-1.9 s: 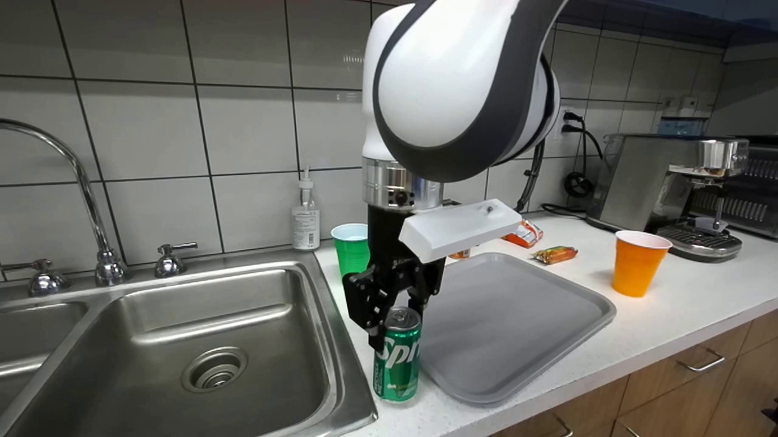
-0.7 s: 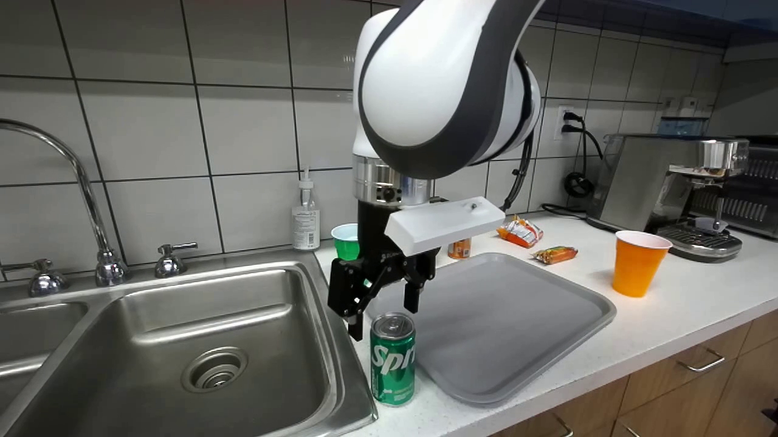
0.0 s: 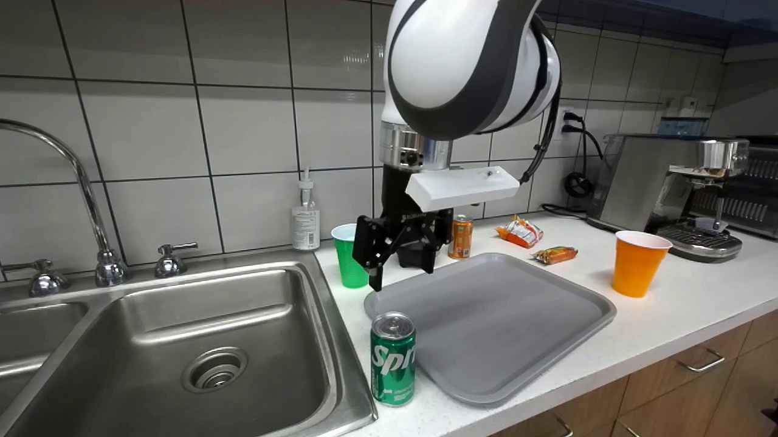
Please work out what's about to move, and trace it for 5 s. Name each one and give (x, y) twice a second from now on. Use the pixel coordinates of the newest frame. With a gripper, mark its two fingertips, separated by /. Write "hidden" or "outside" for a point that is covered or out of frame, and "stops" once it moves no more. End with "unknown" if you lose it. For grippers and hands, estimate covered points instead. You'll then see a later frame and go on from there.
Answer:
gripper: (423, 270)/(378, 288) (445, 252)/(402, 265) (475, 239)/(435, 249) (505, 231)/(468, 240) (523, 225)/(488, 233) (517, 223)/(484, 230) (506, 224)/(474, 231) (494, 226)/(463, 232) (485, 225)/(454, 230) (478, 223)/(447, 227) (471, 222)/(441, 226)

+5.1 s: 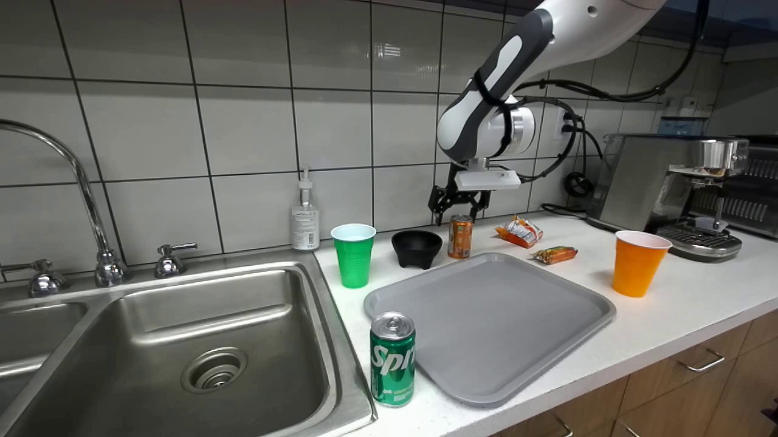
orange soda can: (459, 237) (459, 237) (459, 237) (458, 237) (458, 236) (461, 226) (471, 223) (482, 229) (485, 243) (473, 253) (459, 259)
gripper: (470, 222)/(440, 226) (469, 223)/(439, 227) (470, 225)/(440, 228) (465, 228)/(446, 230) (466, 227)/(446, 229) (468, 216)/(448, 218) (479, 213)/(458, 215) (489, 218)/(467, 221) (492, 232)/(470, 237) (479, 239)/(457, 244) (466, 244)/(443, 250)

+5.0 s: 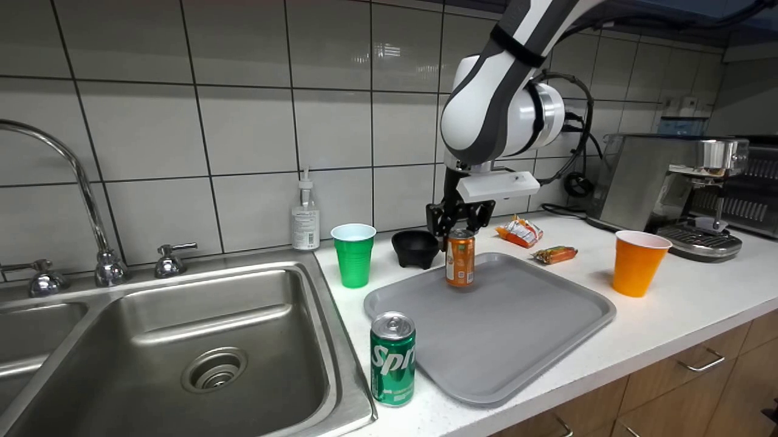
orange soda can: (459, 259) (447, 262) (444, 266) (442, 269) stops
gripper: (466, 244)/(443, 250) (453, 247)/(430, 253) (447, 251)/(424, 257) (449, 250)/(419, 258) (452, 241)/(415, 249) (460, 225)/(423, 231) (482, 211)/(444, 215) (506, 204)/(469, 207) (531, 202)/(493, 205) (555, 207)/(516, 209) (573, 215)/(532, 216)

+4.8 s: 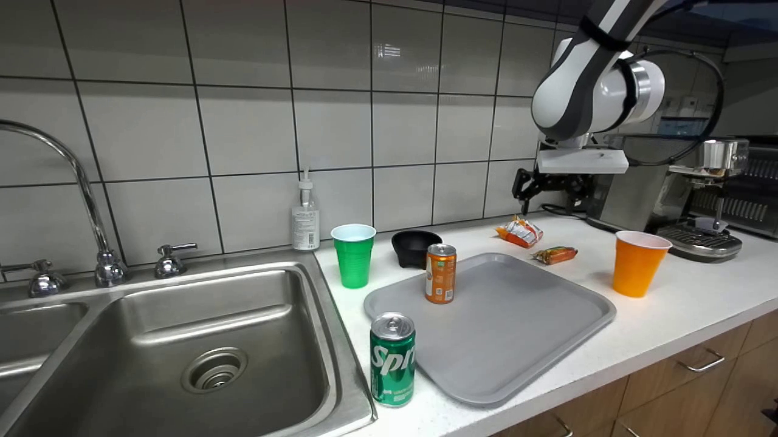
gripper: (566, 213)/(526, 214) (575, 215)/(533, 215) (575, 216)/(533, 216) (576, 220)/(534, 219) (571, 220)/(531, 218) (566, 227)/(528, 223) (569, 236)/(532, 233) (573, 245)/(536, 244) (574, 250)/(537, 248) (570, 253)/(540, 251) (562, 253)/(547, 252)

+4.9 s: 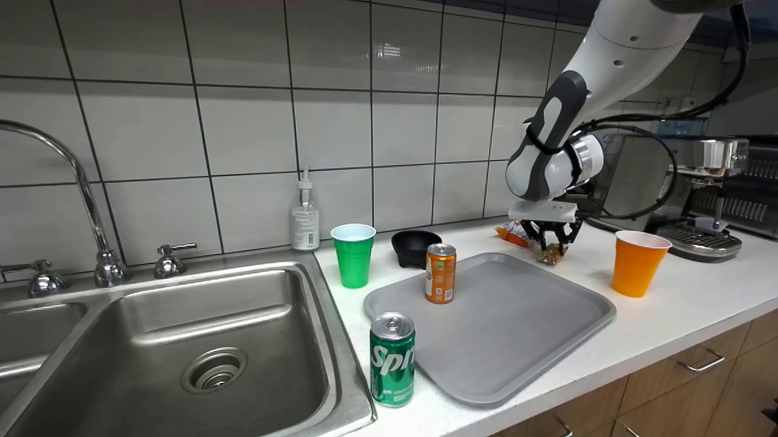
wrapped snack bar: (552, 254) (550, 251) (536, 241) (525, 239) (515, 239) (505, 240) (498, 249) (492, 258) (487, 265) (478, 274) (478, 274)
gripper: (562, 253)/(547, 252) (560, 251)/(544, 250) (548, 241)/(533, 240) (533, 235)/(517, 235) (524, 237)/(508, 237) (515, 241)/(499, 242) (507, 250)/(490, 251) (501, 259)/(483, 261) (496, 263)/(479, 265) (509, 257)/(470, 260) (522, 249)/(482, 252)

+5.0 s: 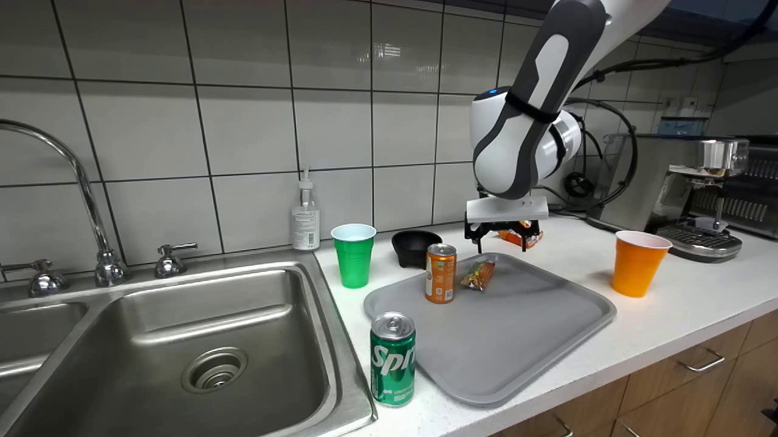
gripper: (522, 249)/(482, 252) (531, 236)/(492, 238) (539, 225)/(501, 225) (543, 220)/(506, 217) (539, 218)/(505, 214) (537, 220)/(505, 214) (537, 221)/(506, 215) (537, 222)/(507, 216) (531, 224)/(508, 220) (521, 224)/(515, 223) (516, 221)/(516, 221)

